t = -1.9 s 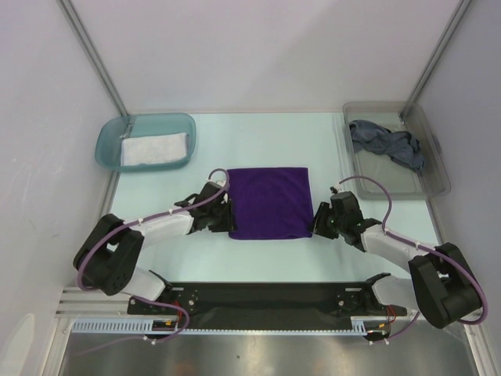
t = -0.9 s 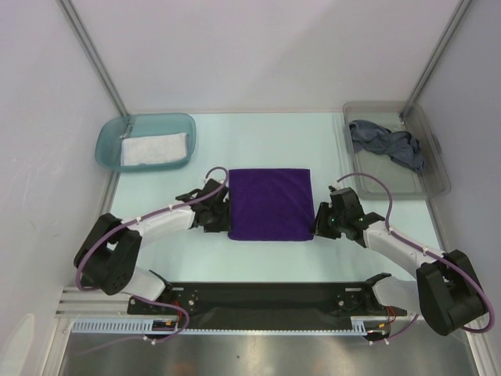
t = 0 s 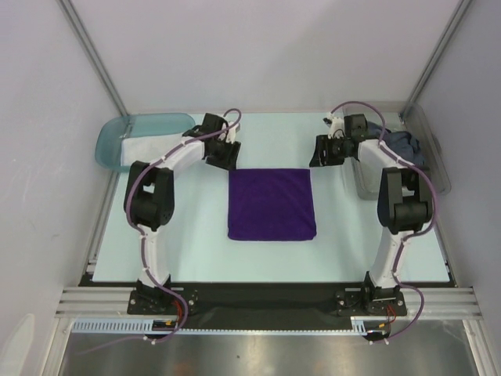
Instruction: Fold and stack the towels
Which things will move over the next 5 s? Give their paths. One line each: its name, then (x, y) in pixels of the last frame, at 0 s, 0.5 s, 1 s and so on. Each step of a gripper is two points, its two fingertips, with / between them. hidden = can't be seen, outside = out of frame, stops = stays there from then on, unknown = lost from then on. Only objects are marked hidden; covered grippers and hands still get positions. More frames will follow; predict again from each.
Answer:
robot's left gripper: (222, 166)/(235, 170) (220, 160)/(230, 165) (223, 164)/(232, 169) (225, 163)/(234, 168) (228, 161)/(237, 167) (231, 169)/(232, 170) (232, 165)/(232, 165) (232, 160)/(232, 160) (232, 157)/(232, 157) (232, 165)/(232, 165) (232, 184)/(232, 184)
robot's right gripper: (310, 165)/(320, 164) (308, 164)/(314, 163) (306, 170)/(311, 168) (307, 171)/(307, 171) (307, 171)/(307, 171) (307, 170)/(307, 170) (308, 163)/(308, 163) (310, 160)/(310, 160) (314, 158)/(314, 158) (315, 165)/(315, 165) (320, 181)/(320, 181)

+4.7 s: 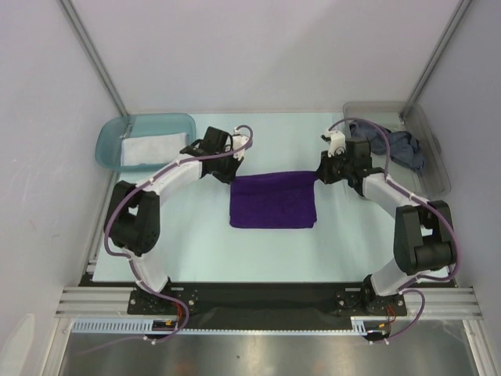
purple towel: (273, 201) (273, 204) (273, 207) (273, 208) stops
robot's left gripper: (234, 179)/(234, 179) (232, 190)/(232, 190) (228, 195)/(228, 195) (228, 204)/(228, 204) (229, 211)/(229, 211) (227, 206)/(234, 210) (234, 225)/(239, 226) (228, 225)/(235, 225) (232, 221)/(239, 221) (221, 213)/(233, 214) (224, 209)/(235, 208)
robot's right gripper: (316, 174)/(316, 174) (319, 188)/(319, 188) (318, 196)/(318, 196) (317, 208)/(317, 208) (319, 217)/(320, 217) (317, 203)/(324, 203) (310, 218)/(314, 219) (308, 213)/(313, 214) (305, 226)/(308, 226) (302, 218)/(305, 218) (280, 224)/(282, 224)

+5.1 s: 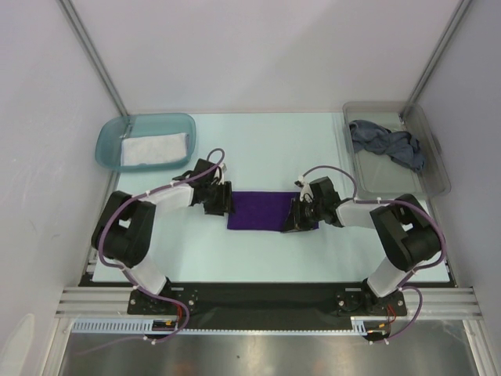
purple towel: (272, 211) (272, 211) (272, 211) (272, 211) (272, 211) (267, 205) (246, 184) (216, 161) (192, 149) (172, 141) (158, 145)
robot's left gripper: (223, 213)/(235, 212) (224, 210)/(235, 209) (227, 208)/(236, 207) (231, 207)/(241, 206) (239, 208)/(239, 208) (233, 196)/(233, 196) (220, 160)/(220, 160) (185, 137)/(185, 137) (160, 131)/(160, 131) (138, 131)/(138, 131) (123, 135)/(123, 135)
robot's right gripper: (281, 230)/(283, 230) (290, 222)/(292, 222) (314, 230)/(315, 230) (315, 229)/(315, 229) (312, 225)/(319, 226) (301, 202)/(323, 205) (305, 192)/(327, 195) (305, 194)/(328, 197) (305, 188)/(328, 191) stops

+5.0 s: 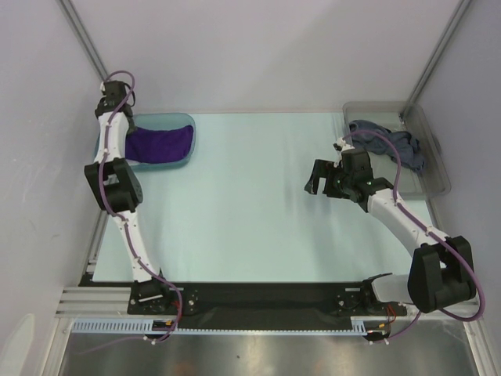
gray-blue towel: (387, 144) (387, 144) (387, 144) (387, 144) (387, 144) (387, 144) (382, 135) (338, 110) (309, 195) (295, 234) (295, 234)
robot's left gripper: (122, 136)/(122, 136) (112, 142)/(121, 140) (126, 135)/(137, 132) (165, 132)/(177, 129) (205, 166)/(229, 171) (205, 170)/(228, 173) (206, 168)/(227, 172) (201, 166)/(222, 169) (193, 180)/(215, 180) (225, 189)/(242, 187) (258, 183)/(270, 183)
robot's right gripper: (306, 188)/(329, 191) (306, 189)/(329, 192) (306, 188)/(329, 191) (336, 137)/(361, 146) (387, 141)/(406, 159) (386, 143)/(394, 154) (398, 118)/(398, 118) (368, 73)/(368, 73) (291, 235)/(298, 235) (307, 180)/(319, 182) (305, 174)/(314, 175)

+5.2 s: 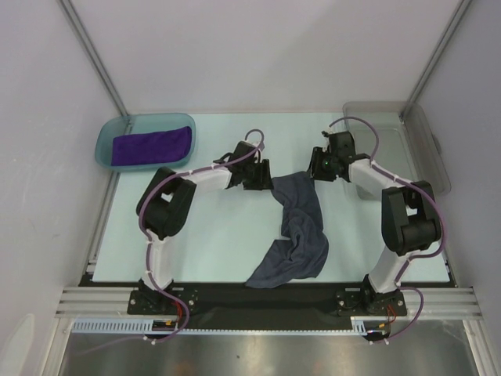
gray-blue towel: (295, 234) (295, 234) (295, 234) (295, 235) (295, 236) (293, 193) (303, 210) (311, 235) (310, 235) (304, 231) (293, 226)
robot's left gripper: (262, 188)/(273, 187) (267, 181)/(276, 181) (269, 180)/(273, 181) (271, 182)/(271, 182) (273, 185)/(273, 185) (259, 123)/(259, 123) (244, 166)/(244, 166) (232, 193)/(241, 196) (244, 199)/(253, 203) (222, 170)/(236, 170) (217, 143)/(231, 150)
robot's right gripper: (306, 176)/(314, 177) (310, 173)/(317, 175) (312, 172)/(319, 173) (311, 176)/(319, 178) (310, 176)/(310, 176) (342, 119)/(342, 119) (367, 157)/(367, 157) (276, 214)/(276, 214) (275, 191)/(275, 191) (267, 195)/(267, 195) (271, 150)/(271, 150)

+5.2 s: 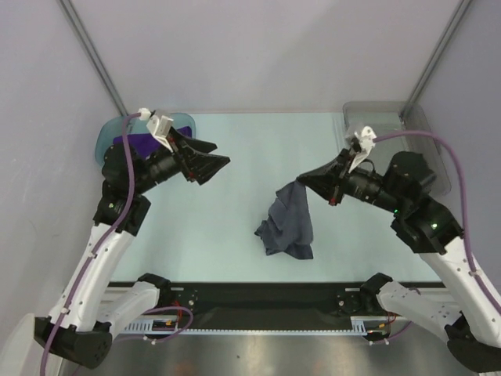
gray-blue towel: (288, 224) (293, 235) (295, 238) (295, 238) (295, 234) (295, 235) (293, 203) (292, 166) (298, 195) (304, 216) (307, 223)
robot's left gripper: (217, 145)/(230, 156) (266, 193)/(275, 199) (302, 206)/(307, 213) (307, 220)/(307, 220) (284, 201)/(284, 201) (283, 204)/(283, 204) (281, 195)/(281, 195) (230, 115)/(230, 115) (244, 155)/(244, 155) (262, 196)/(265, 196) (256, 173)/(267, 175)
robot's right gripper: (297, 176)/(297, 176) (314, 231)/(314, 231) (316, 213)/(316, 213) (314, 205)/(324, 206) (319, 215)/(328, 219) (316, 226)/(322, 229) (319, 209)/(319, 209) (371, 124)/(371, 124) (370, 142)/(370, 142) (345, 186)/(345, 186) (347, 172)/(347, 172)

